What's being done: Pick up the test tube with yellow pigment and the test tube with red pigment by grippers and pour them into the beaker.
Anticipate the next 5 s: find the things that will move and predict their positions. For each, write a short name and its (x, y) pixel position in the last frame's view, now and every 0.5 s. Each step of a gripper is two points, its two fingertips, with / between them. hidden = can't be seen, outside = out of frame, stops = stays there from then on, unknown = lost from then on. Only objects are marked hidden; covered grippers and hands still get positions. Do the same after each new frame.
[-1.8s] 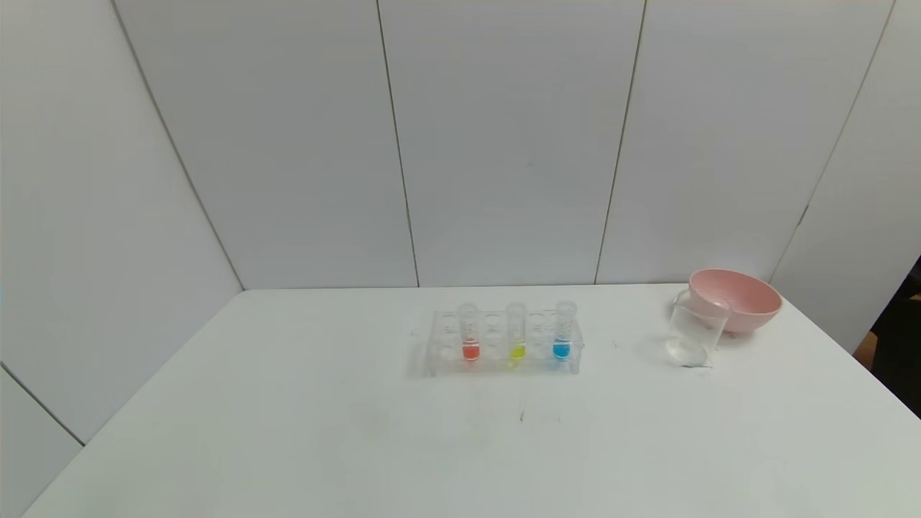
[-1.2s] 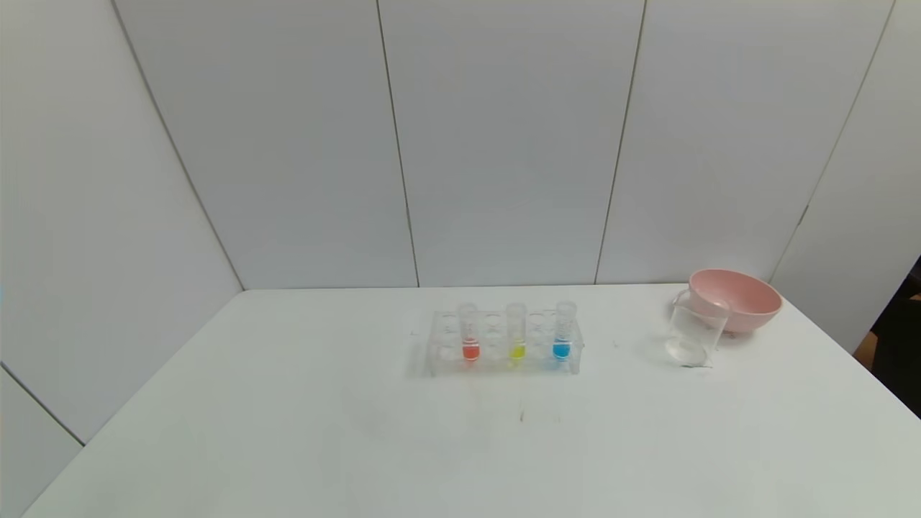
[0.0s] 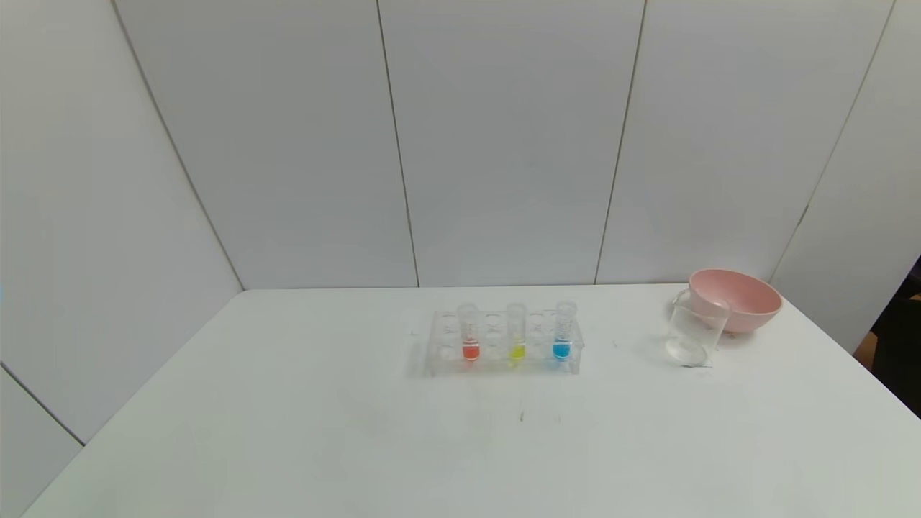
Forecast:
robot's right gripper: outside outside outside (812, 389)/(889, 366) (704, 431)/(784, 411) (582, 442)/(666, 419) (480, 412)/(562, 393) (433, 387)/(509, 372) (430, 347)/(497, 341) (443, 331)/(503, 326) (442, 315)/(502, 311)

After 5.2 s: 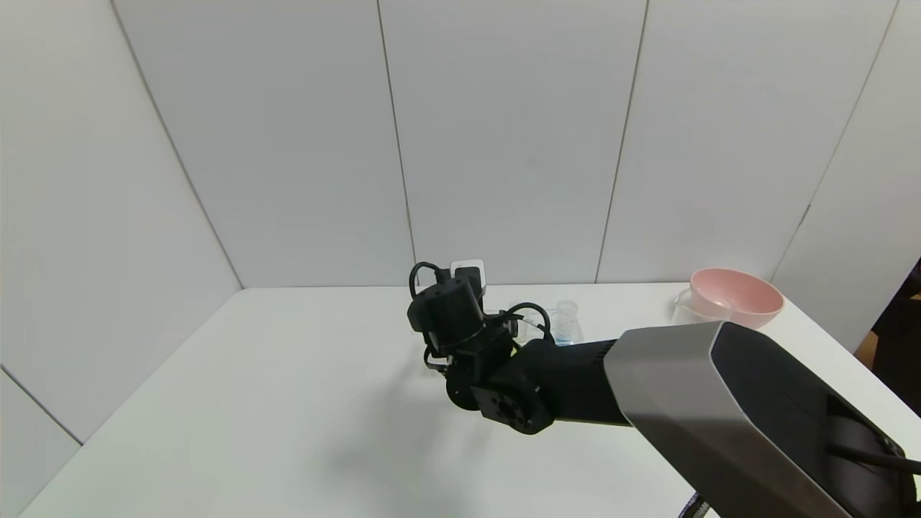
test tube with red pigment: hidden hidden hidden hidden hidden hidden hidden (550, 322) (680, 319) (744, 317) (774, 303)
robot's right gripper: (442, 315)/(501, 311) (442, 319)/(501, 315) (460, 324)/(485, 322) (465, 324)/(481, 323) (467, 308)/(484, 306) (470, 274)/(488, 272) (473, 284)/(491, 281) (527, 315)/(545, 307) (672, 318)/(685, 307) (731, 318)/(742, 306) (774, 303)/(783, 292)

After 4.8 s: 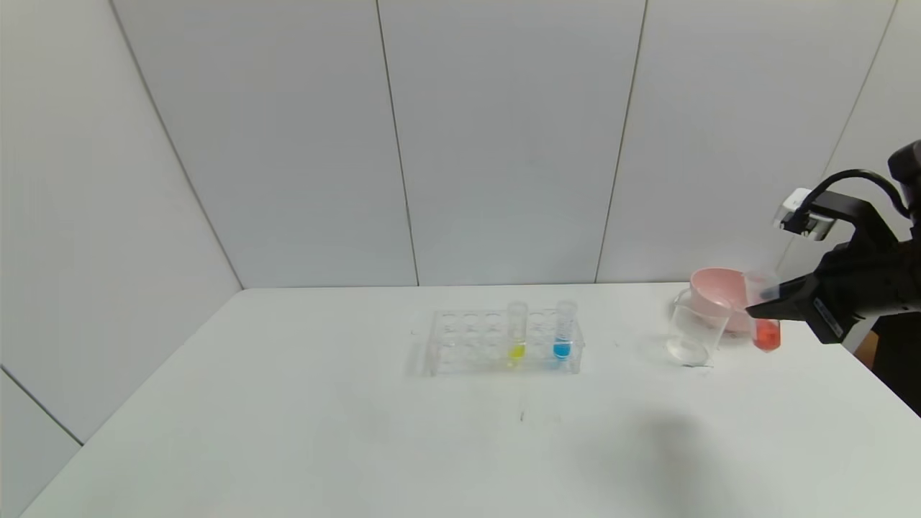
test tube with red pigment: (764, 311) (788, 291) (783, 285) (774, 283) (765, 288) (767, 292) (768, 293) (770, 292) (767, 291) (769, 287) (773, 281)
robot's right gripper: (756, 309)/(766, 298) (780, 287)/(789, 276) (771, 279)/(779, 267) (764, 284)/(770, 271) (756, 294)/(760, 280) (761, 297)/(762, 282) (758, 299)/(758, 284) (762, 295)/(761, 280) (760, 294)/(757, 278) (766, 290)/(761, 274) (768, 284)/(762, 268)

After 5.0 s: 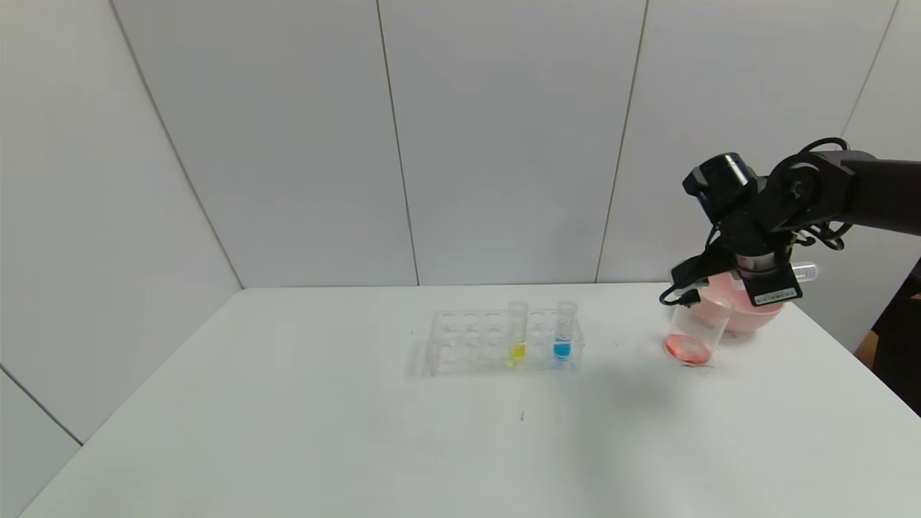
test tube with red pigment: (773, 281) (773, 280) (773, 279) (781, 283) (786, 234) (772, 230) (747, 259) (739, 271) (738, 273) (738, 282) (738, 291)
robot's right gripper: (768, 284)/(762, 268) (764, 279)/(758, 263) (766, 281)/(768, 265) (766, 278)/(777, 269) (776, 229)/(790, 226) (765, 222)/(780, 221) (745, 248)/(760, 248) (741, 259)/(755, 259) (740, 261)/(753, 261) (740, 259)/(754, 259) (730, 257)/(766, 258)

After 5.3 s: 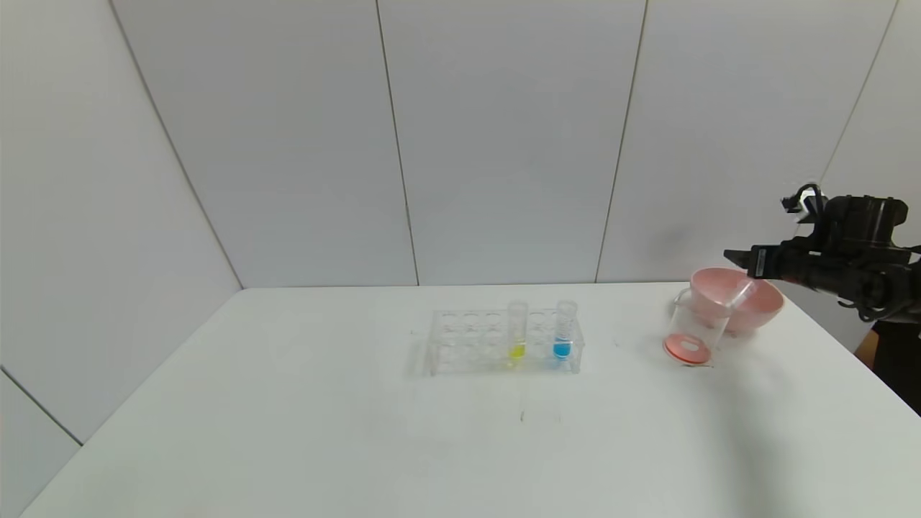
robot's right gripper: (729, 252)/(772, 252) (726, 242)/(778, 241) (690, 292)/(752, 290) (630, 347)/(704, 343) (547, 368)/(626, 359) (483, 337)/(554, 332) (478, 325)/(539, 321) (485, 318)/(543, 314) (484, 316)/(541, 313) (486, 315)/(540, 313) (505, 316)/(523, 315)

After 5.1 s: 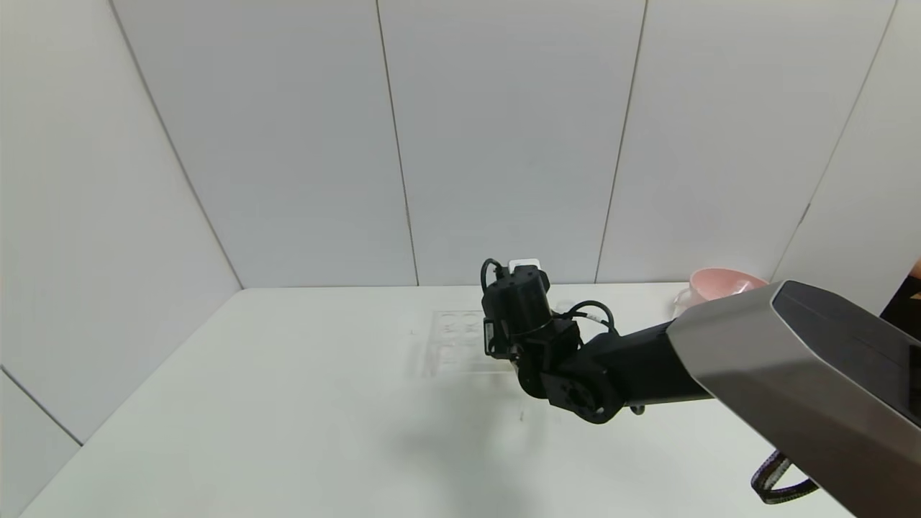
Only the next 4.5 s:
test tube with yellow pigment: (517, 334) (517, 332) (517, 308) (516, 300) (530, 311) (578, 344) (675, 338) (773, 333) (834, 321) (816, 305)
robot's right gripper: (506, 316)/(522, 315) (506, 315)/(522, 314) (507, 290)/(524, 289) (508, 282)/(525, 281) (515, 293)/(533, 291) (565, 329)/(581, 323) (682, 344)/(695, 336) (772, 330)/(783, 320) (812, 318)/(820, 306) (788, 301)/(794, 289)

